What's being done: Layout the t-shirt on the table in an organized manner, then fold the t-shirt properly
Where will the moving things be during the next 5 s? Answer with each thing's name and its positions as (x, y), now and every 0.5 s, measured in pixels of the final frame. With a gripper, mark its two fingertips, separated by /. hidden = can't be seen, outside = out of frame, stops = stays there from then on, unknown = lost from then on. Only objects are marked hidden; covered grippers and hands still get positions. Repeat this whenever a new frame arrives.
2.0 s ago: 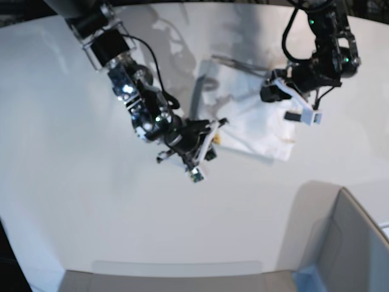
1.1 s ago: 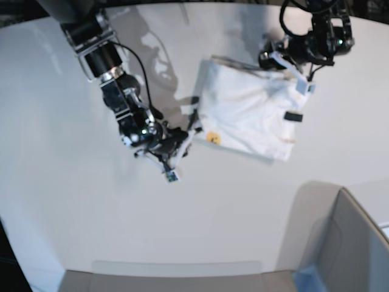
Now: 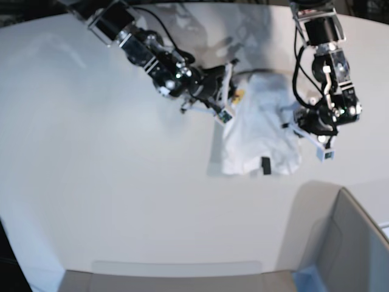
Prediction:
white t-shirt: (265, 122) (264, 122) (264, 122) (264, 122) (264, 124) (270, 123) (278, 121) stops
robot's left gripper: (297, 125)/(290, 126) (312, 128)/(304, 129) (327, 123)/(319, 125) (282, 110)/(280, 110) (283, 99)/(282, 99) (290, 98)/(288, 99) (311, 103)/(309, 103) (316, 124)/(316, 124) (326, 143)/(325, 143) (329, 114)/(328, 114) (325, 82)/(324, 82)
robot's right gripper: (224, 97)/(224, 97) (230, 101)/(230, 101) (223, 119)/(223, 120) (227, 136)/(227, 136) (226, 140)/(226, 140) (244, 135)/(244, 135) (245, 120)/(245, 120) (225, 145)/(225, 146) (182, 129)/(181, 129) (156, 118)/(155, 118) (137, 95)/(136, 95)

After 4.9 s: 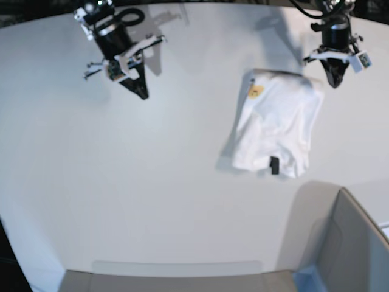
robot's left gripper: (325, 87)/(325, 87) (331, 54)/(330, 54) (327, 24)/(327, 24) (307, 2)/(306, 2) outside outside outside outside outside outside outside
robot's right gripper: (139, 99)/(139, 100) (133, 69)/(133, 69) (127, 35)/(127, 35) (120, 5)/(120, 5) outside outside outside outside outside outside outside

